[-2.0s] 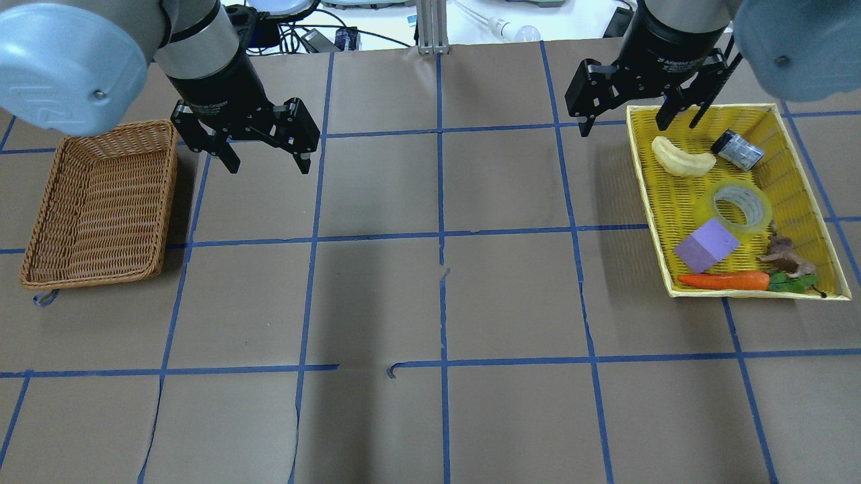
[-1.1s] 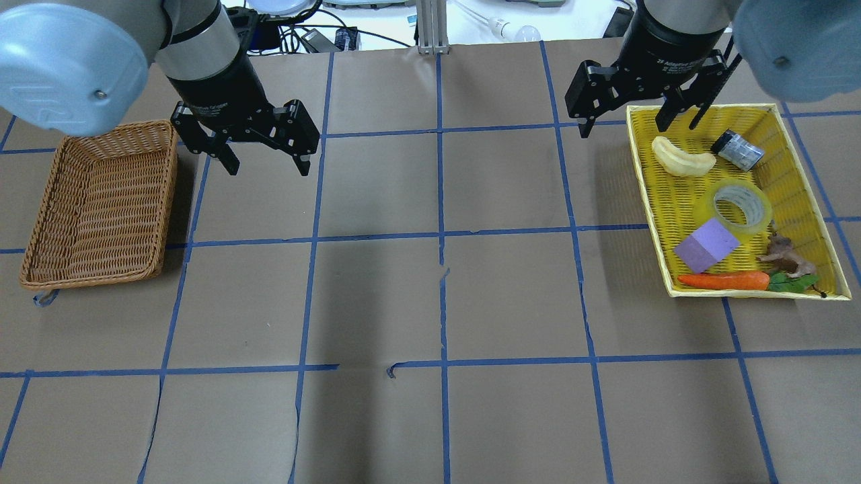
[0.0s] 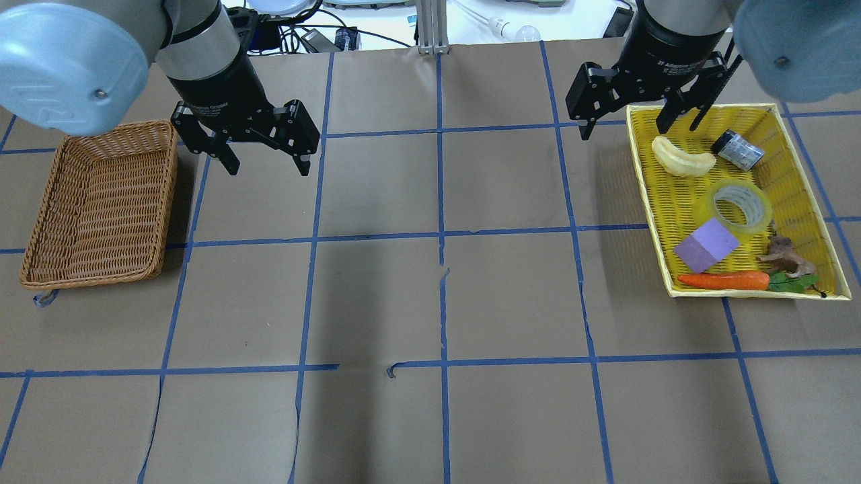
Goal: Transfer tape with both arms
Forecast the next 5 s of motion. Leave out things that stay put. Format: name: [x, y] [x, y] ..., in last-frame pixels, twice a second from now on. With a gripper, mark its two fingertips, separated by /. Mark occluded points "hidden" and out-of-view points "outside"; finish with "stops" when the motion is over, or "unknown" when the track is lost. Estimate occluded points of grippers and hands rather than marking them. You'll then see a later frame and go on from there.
yellow tape roll: [737, 210] [737, 210] [737, 210] [737, 210] [737, 210] [737, 210] [737, 210] [737, 210] [737, 210] [728, 199] [703, 169]
robot's right gripper: [586, 133]/[657, 128] [585, 133]/[657, 128] [585, 134]/[656, 128] [586, 134]/[657, 128] [607, 127]/[679, 122] [661, 123]/[731, 121] [717, 151]/[766, 134] [748, 184]/[785, 160] [742, 204]/[775, 183] [750, 203]/[761, 197] [768, 165]/[777, 161]

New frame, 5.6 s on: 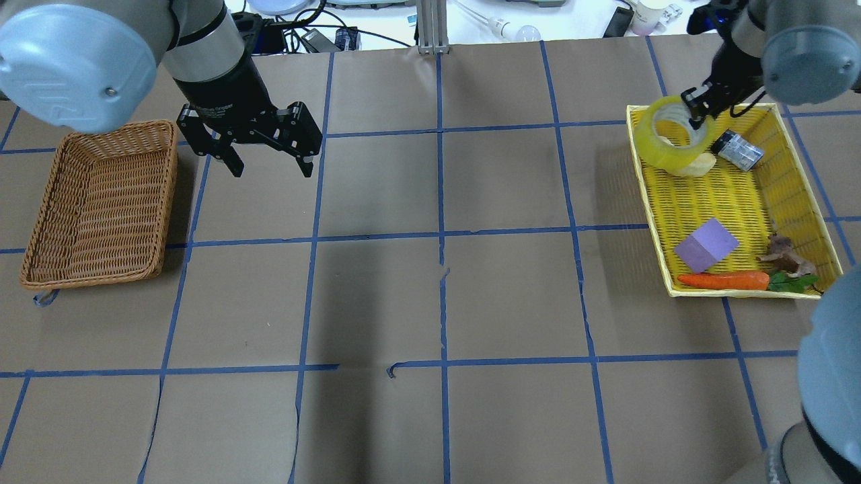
yellow tape roll: [673, 133] [564, 146] [468, 162] [432, 179] stops
robot's left gripper: [243, 172]/[307, 171] [243, 172]/[307, 172] [242, 173]/[306, 172] [242, 173]/[305, 172] [243, 173]/[306, 172] [244, 173]/[307, 172] [250, 163]/[313, 162] [308, 150]/[365, 146] [359, 157]/[409, 153] [374, 173]/[419, 169] [380, 178]/[423, 175]
robot's right gripper: [695, 123]/[706, 120] [579, 137]/[590, 135] [479, 158]/[489, 157] [447, 175]/[458, 175] [448, 180]/[468, 178] [437, 152]/[486, 147] [498, 120]/[560, 118] [560, 130]/[632, 128] stops

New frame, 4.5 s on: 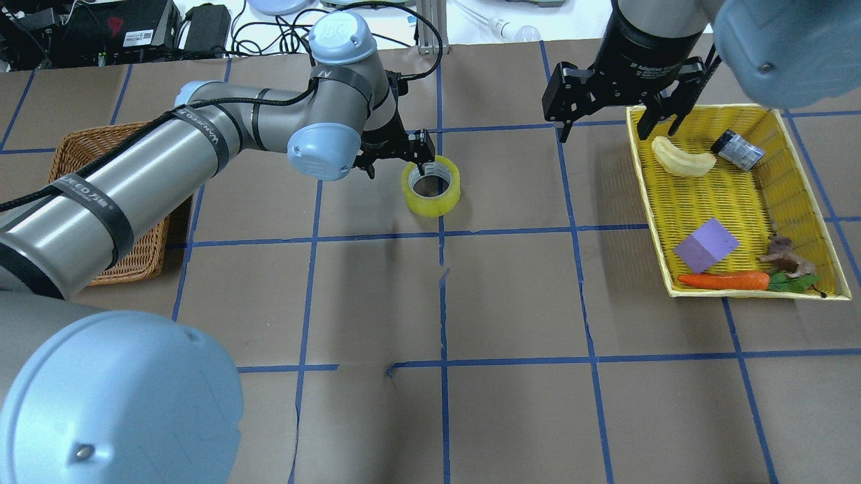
yellow tape roll: [432, 186] [432, 186] [429, 182] [376, 160] [250, 153] [162, 167] [134, 190] [108, 212] stops
robot's left gripper: [373, 172]/[419, 168] [380, 178]/[423, 175] [395, 181]/[412, 181] [364, 165]/[375, 165] [227, 147]/[238, 147] [86, 175]/[98, 176] [70, 203]/[81, 204] [70, 201]/[86, 203] [52, 172]/[104, 174] [138, 159]/[195, 155] [258, 174]/[318, 168]

